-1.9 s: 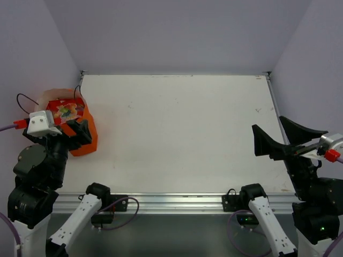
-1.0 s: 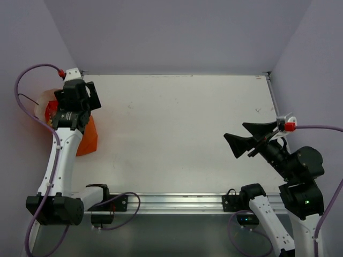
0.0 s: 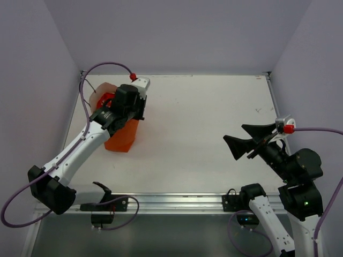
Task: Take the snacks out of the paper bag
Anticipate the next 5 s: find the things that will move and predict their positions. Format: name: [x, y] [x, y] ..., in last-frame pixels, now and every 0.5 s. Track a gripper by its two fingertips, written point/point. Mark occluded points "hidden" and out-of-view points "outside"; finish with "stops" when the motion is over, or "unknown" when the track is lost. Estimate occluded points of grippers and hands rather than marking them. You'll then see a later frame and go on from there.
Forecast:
orange paper bag: [115, 118] [151, 122] [152, 122] [152, 122] [148, 121] [141, 120] [138, 123] [137, 128] stops
small red snack packet: [114, 107] [151, 112] [152, 114] [151, 114] [148, 115] [143, 116] [141, 121] [142, 129] [143, 127] [144, 117] [198, 92]
robot's left gripper: [144, 110]/[144, 110] [170, 117]/[177, 120] [146, 89]/[168, 96] [117, 105]/[132, 105] [131, 105]/[131, 105] [127, 94]/[127, 94] [123, 104]/[123, 104] [126, 109]/[126, 109] [127, 109]/[127, 109] [125, 108]/[125, 108] [123, 107]/[123, 107]
robot's right gripper: [225, 134]/[242, 124] [225, 133]/[242, 124] [225, 133]/[243, 124] [225, 133]/[243, 123] [223, 133]/[241, 123] [189, 109]/[203, 96] [133, 121]/[150, 115] [130, 117]/[150, 119] [142, 123]/[142, 123] [150, 113]/[150, 113] [204, 83]/[204, 83]

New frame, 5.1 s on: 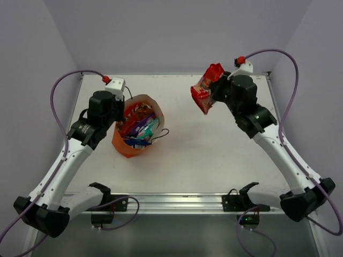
orange paper bag: [138, 126] [137, 125] [138, 124] [136, 123] [136, 126] [139, 124] [139, 124] [145, 122] [151, 125] [149, 125] [144, 122]
small red snack packet: [207, 88] [205, 114] [203, 114] stops
teal snack packet: [148, 130] [148, 129] [148, 130] [146, 130] [143, 129] [144, 127] [146, 126] [153, 124] [152, 117] [173, 100] [240, 92]
purple snack packet: [141, 126] [141, 125] [141, 126] [139, 125] [138, 124] [140, 123] [143, 121] [149, 121] [158, 124] [155, 121] [150, 120]
blue crisp packet: [137, 142] [137, 142] [137, 140] [137, 138] [139, 139] [143, 138] [147, 136] [150, 134] hidden hidden [145, 132]
large red candy bag: [134, 118] [134, 117] [133, 117] [133, 114] [135, 115] [139, 114] [141, 113] [142, 113] [143, 119] [143, 119] [141, 114]
robot's left gripper: [123, 107]/[123, 107] [127, 107]/[127, 107] [126, 105]/[126, 105] [121, 98]/[121, 98] [125, 108]/[125, 108] [133, 108]/[133, 108] [136, 107]/[136, 107] [133, 105]/[133, 105] [133, 109]/[133, 109] [129, 107]/[129, 107] [122, 101]/[122, 101]
robot's right gripper: [210, 85]/[211, 85] [197, 101]/[210, 103] [150, 108]/[163, 102] [139, 130]/[150, 128] [145, 123]/[157, 124] [148, 121]/[156, 123] [148, 123]/[153, 125] [153, 122]/[154, 122] [147, 103]/[147, 103] [161, 85]/[161, 85] [240, 73]/[240, 73]

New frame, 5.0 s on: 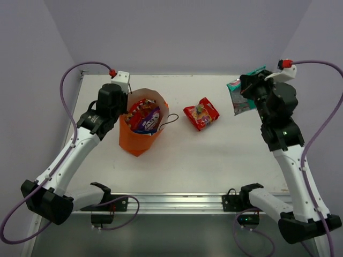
orange paper bag: [143, 122] [138, 122] [138, 122] [138, 122] [138, 123] [139, 124] [141, 124] [139, 124] [133, 121] stops
teal snack packet: [246, 91] [230, 108] stops
purple snack packet: [150, 120] [145, 121] [145, 121] [145, 121] [144, 122] [145, 117] [146, 100] [195, 73] [195, 126] [188, 142] [203, 151]
blue crisp packet: [145, 132] [142, 134] [140, 135] [141, 135] [142, 135] [144, 134] [146, 132] [143, 132] [137, 132] [136, 135] [136, 136]
large red candy bag: [140, 114] [137, 114] [136, 115] [136, 116] [136, 117] [137, 118] [138, 119] [137, 117] [132, 115] [131, 118] [132, 119]
robot's left gripper: [122, 100]/[122, 100] [119, 103]/[119, 103] [122, 105]/[122, 105] [122, 105]/[122, 105] [125, 105]/[125, 105] [125, 106]/[125, 106] [123, 108]/[123, 108] [116, 105]/[116, 105] [112, 100]/[112, 100] [112, 105]/[112, 105] [115, 105]/[115, 105]
robot's right gripper: [241, 76]/[242, 76] [227, 97]/[241, 105] [162, 91]/[177, 94] [136, 118]/[150, 120] [140, 120]/[153, 124] [148, 123]/[148, 123] [144, 94]/[144, 94] [189, 72]/[189, 72] [198, 128]/[198, 128] [169, 124]/[186, 121] [142, 104]/[157, 100]

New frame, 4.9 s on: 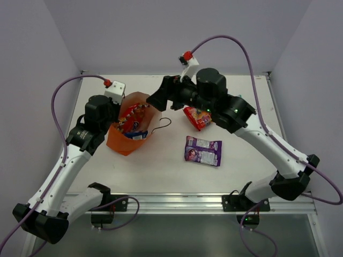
orange paper bag: [133, 123] [136, 125] [141, 130] [140, 127] [138, 126] [136, 125] [133, 125] stops
blue crisp packet: [136, 135] [139, 137] [149, 139] hidden hidden [137, 138] [143, 122] [186, 89] [228, 120] [225, 131] [223, 131]
large red candy bag: [132, 118] [135, 120] [144, 123] [143, 122] [141, 121] [137, 124] [134, 128] [134, 123] [136, 123] stops
robot's left gripper: [115, 105]/[115, 105] [121, 105]/[121, 105] [136, 110]/[136, 110] [136, 110]/[136, 110] [133, 108]/[133, 108] [129, 109]/[129, 109] [123, 108]/[123, 108] [112, 105]/[112, 105] [113, 103]/[113, 103] stops
robot's right gripper: [147, 100]/[162, 96] [137, 134]/[151, 134] [146, 138]/[162, 140] [139, 133]/[154, 137] [137, 142]/[140, 142] [140, 135]/[140, 135] [144, 112]/[144, 112] [187, 78]/[188, 78] [237, 120]/[238, 121] [226, 108]/[243, 119] [140, 97]/[159, 98]

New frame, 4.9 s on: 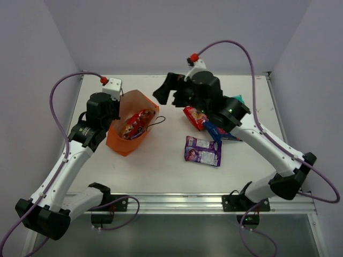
large red candy bag: [138, 124] [137, 127] [138, 128] [139, 128] [141, 108] [166, 84] [172, 78] [168, 95] [171, 99] stops
purple snack packet: [138, 133] [139, 136] [139, 136] [141, 138] [138, 136] [136, 133] [134, 131] [134, 132] [135, 130] [132, 127] [129, 132]
robot's left gripper: [114, 104]/[114, 104] [115, 104]/[115, 104] [117, 105]/[117, 105] [116, 107]/[116, 107] [113, 108]/[113, 108] [108, 108]/[108, 108] [104, 110]/[104, 110] [107, 107]/[107, 107] [114, 96]/[114, 96] [119, 100]/[119, 100] [128, 108]/[128, 108]
robot's right gripper: [155, 93]/[173, 94] [129, 115]/[147, 119] [128, 126]/[146, 131] [136, 125]/[137, 125] [137, 103]/[138, 103] [189, 54]/[190, 54] [171, 62]/[171, 62] [166, 91]/[181, 93] [161, 90]/[179, 89] [134, 126]/[147, 127] [129, 144]/[140, 143]

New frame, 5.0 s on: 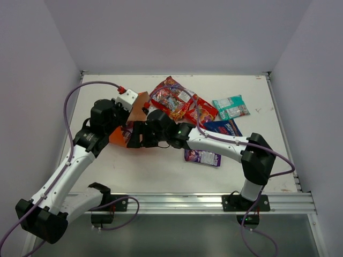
orange paper bag: [131, 121] [133, 124] [134, 125] [133, 126] [131, 126] [130, 124] [123, 121] [120, 110] [120, 96] [122, 95] [116, 101]
purple snack packet: [129, 132] [131, 133] hidden hidden hidden [139, 115] [169, 96] [170, 116] [156, 152] stops
robot's left gripper: [128, 109]/[128, 109] [127, 111]/[127, 111] [130, 111]/[130, 111] [135, 112]/[135, 112] [135, 114]/[135, 114] [129, 111]/[129, 111] [122, 109]/[122, 109] [114, 92]/[114, 92] [107, 82]/[107, 82] [109, 81]/[109, 81] [100, 89]/[100, 89]
robot's right gripper: [128, 145]/[140, 144] [138, 128]/[150, 129] [132, 127]/[147, 131] [131, 130]/[146, 135] [138, 135]/[138, 135] [136, 121]/[136, 121] [161, 94]/[161, 94] [175, 116]/[175, 116] [155, 142]/[167, 141] [180, 124]/[197, 122] [187, 124]/[204, 120]

